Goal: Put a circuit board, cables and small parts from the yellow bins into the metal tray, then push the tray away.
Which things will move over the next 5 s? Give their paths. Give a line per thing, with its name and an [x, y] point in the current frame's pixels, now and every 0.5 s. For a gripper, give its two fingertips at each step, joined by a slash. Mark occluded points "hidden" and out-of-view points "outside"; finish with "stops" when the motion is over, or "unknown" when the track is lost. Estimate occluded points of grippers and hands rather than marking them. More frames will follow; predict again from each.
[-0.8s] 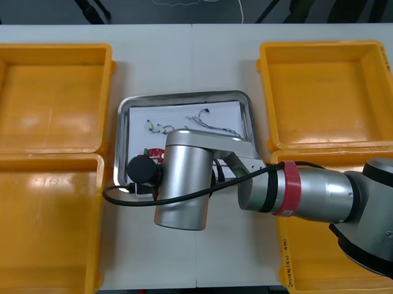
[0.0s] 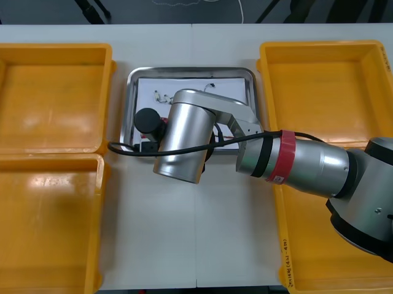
metal tray lined with white paper: [192, 110] [190, 95] [189, 85] [188, 77] [187, 68] [187, 62] stops
round red circuit board: [158, 129] [157, 113] [157, 103] [157, 95] [156, 88] [156, 82] [159, 82] stops
short twisted cable with white connectors: [173, 99] [171, 85] [170, 76] [170, 68] [170, 61] [170, 55] stops
gray-blue cable: [220, 100] hidden hidden hidden hidden [214, 55] [214, 53] [214, 53] [214, 53] hidden [214, 53]
red multicolored cable: [217, 127] [214, 111] [213, 100] [212, 91] [211, 83] [210, 76] stops
robot's right gripper: [188, 155]/[188, 150] [187, 138]/[187, 133] [187, 128]/[187, 123] [185, 117]/[185, 112] [186, 104]/[186, 100] [186, 97]/[186, 93] [187, 99]/[187, 90] [190, 107]/[190, 89] [183, 114]/[183, 94] [185, 118]/[188, 97] [212, 138]/[221, 117]

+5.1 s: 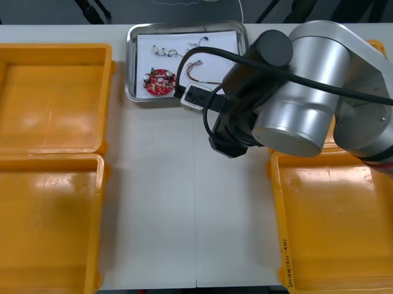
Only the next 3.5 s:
robot's right gripper: [218, 144]/[227, 123] [250, 167]/[265, 150] [290, 185]/[307, 172] [317, 197]/[337, 188] [332, 201]/[353, 196] [338, 201]/[359, 199] [338, 196]/[359, 195] [339, 194]/[361, 194]

